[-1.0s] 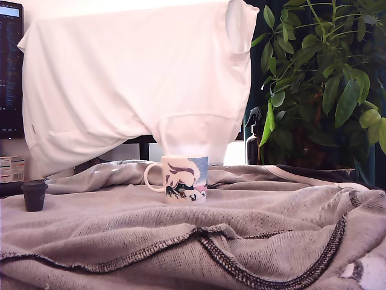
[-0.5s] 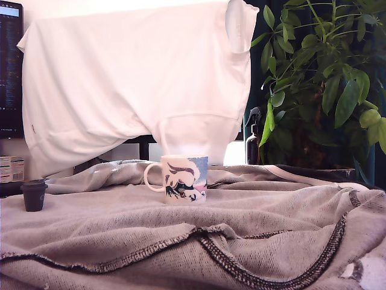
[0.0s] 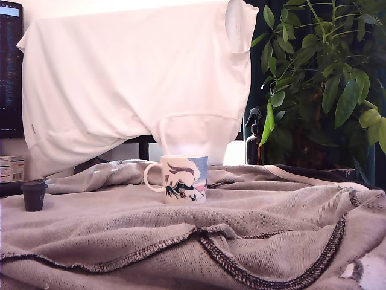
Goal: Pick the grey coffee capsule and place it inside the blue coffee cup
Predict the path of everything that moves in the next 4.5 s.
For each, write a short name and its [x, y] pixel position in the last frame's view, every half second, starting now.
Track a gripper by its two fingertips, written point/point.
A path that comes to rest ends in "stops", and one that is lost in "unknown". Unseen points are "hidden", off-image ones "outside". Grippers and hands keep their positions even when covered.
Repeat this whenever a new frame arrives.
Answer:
grey coffee capsule: [34, 195] [34, 195] [34, 195] [34, 195] [34, 195] [79, 146] [145, 111] [169, 104] [179, 125] hidden
gripper: outside outside [8, 165]/[51, 159] [25, 181]/[62, 178] [34, 186]/[52, 185] [71, 153]/[86, 148] [150, 106]/[162, 99] [170, 97]/[183, 90] [179, 122]/[192, 116] [174, 126]/[196, 118]

